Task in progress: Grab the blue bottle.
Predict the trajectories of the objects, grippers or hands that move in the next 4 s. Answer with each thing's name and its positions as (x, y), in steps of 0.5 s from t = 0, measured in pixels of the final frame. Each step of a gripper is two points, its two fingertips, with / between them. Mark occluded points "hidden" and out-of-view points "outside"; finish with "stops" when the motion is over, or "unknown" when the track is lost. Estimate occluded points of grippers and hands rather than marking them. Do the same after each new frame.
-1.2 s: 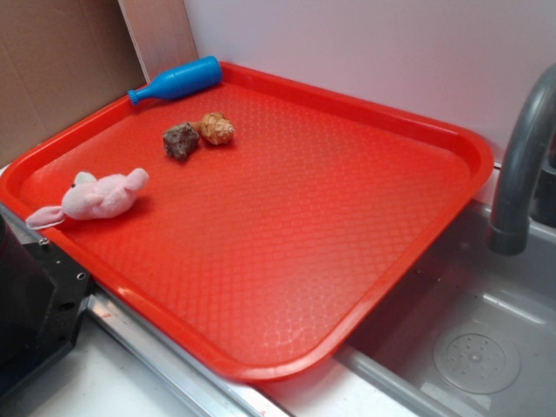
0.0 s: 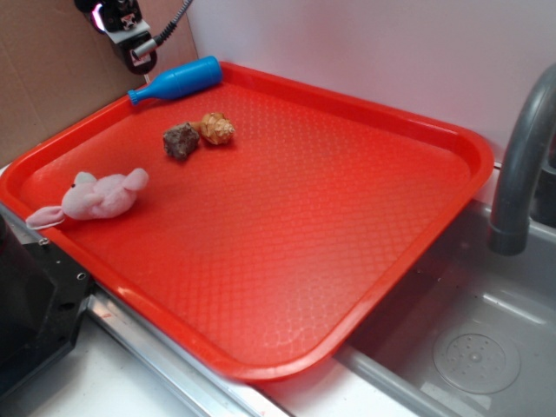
blue plastic bottle: (179, 81) (179, 81) (179, 81) (179, 81) (183, 87) (172, 71) (160, 55) hidden hidden
robot's right gripper: (115, 30)/(145, 61) (115, 30)/(144, 60) (136, 32)/(167, 60) (171, 46)/(194, 74) (178, 64)/(199, 92) (188, 82)/(205, 101) (167, 54)/(194, 64) outside outside

